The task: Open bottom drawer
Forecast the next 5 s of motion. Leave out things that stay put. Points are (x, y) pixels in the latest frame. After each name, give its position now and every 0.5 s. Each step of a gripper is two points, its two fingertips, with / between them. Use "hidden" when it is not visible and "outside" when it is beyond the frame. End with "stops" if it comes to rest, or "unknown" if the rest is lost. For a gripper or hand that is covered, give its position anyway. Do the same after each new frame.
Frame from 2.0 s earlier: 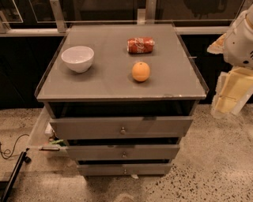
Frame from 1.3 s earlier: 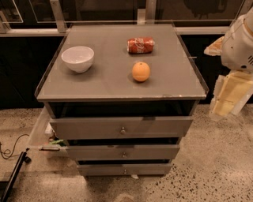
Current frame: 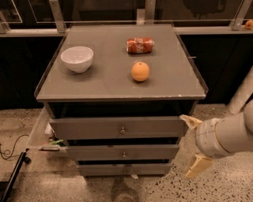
robot gripper: (180, 117)/(186, 177) (178, 121)/(181, 178) (171, 131)/(173, 184) (166, 147)/(167, 197) (164, 158)/(162, 200) (163, 159)/(159, 200) (162, 159)/(158, 200) (165, 158)/(159, 198) (166, 157)/(161, 195) stops

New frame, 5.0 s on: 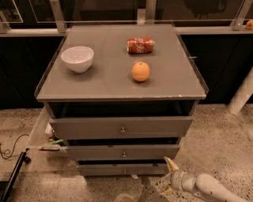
robot gripper: (164, 157)/(160, 195) (162, 159)/(159, 196) (160, 161)/(158, 198) (158, 161)/(156, 197) (155, 160)/(152, 194) (152, 159)/(149, 192) (150, 159)/(148, 189) (152, 159)/(148, 188) (154, 159)/(150, 187) (154, 159)/(150, 184) (151, 162)/(149, 177)

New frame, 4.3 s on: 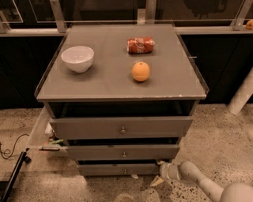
robot gripper: (155, 159)/(151, 186) (152, 161)/(149, 179) (149, 164)/(148, 173) (149, 167)/(149, 170) (151, 170)/(151, 172) (152, 169)/(151, 175) (155, 163)/(152, 185) (157, 159)/(153, 191) (154, 159)/(151, 191) (154, 159)/(151, 191) (153, 160)/(149, 185)

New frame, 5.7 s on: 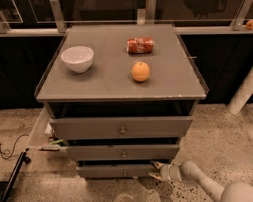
grey bottom drawer: (124, 169) (124, 171) (124, 172) (124, 172) (124, 172) (124, 172) (124, 171) (124, 171) (124, 171) (124, 173) (124, 176)
robot gripper: (151, 162)/(149, 173) (150, 165)/(149, 174) (150, 166)/(149, 175) (150, 168)/(150, 175) (150, 169)/(150, 176) (152, 167)/(151, 181) (155, 160)/(155, 194) (153, 160)/(152, 192) (151, 162)/(150, 189) (150, 167)/(149, 182) (151, 173)/(150, 182)

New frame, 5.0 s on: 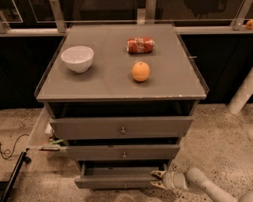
grey bottom drawer: (124, 176) (124, 179) (124, 179) (124, 179) (124, 178) (124, 177) (124, 176) (124, 177) (124, 179) stops
robot gripper: (151, 173)/(150, 182) (153, 180)/(153, 187) (153, 180)/(153, 187) (153, 180)/(153, 187) (155, 176)/(154, 194) (157, 171)/(156, 200) (159, 170)/(159, 200) (158, 173)/(156, 197) (157, 178)/(155, 189) (157, 182)/(155, 193) (157, 182)/(156, 193)

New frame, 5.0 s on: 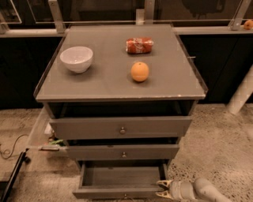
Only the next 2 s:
robot gripper: (157, 182)/(156, 193) (158, 185)/(157, 195) (158, 187)/(158, 195) stops

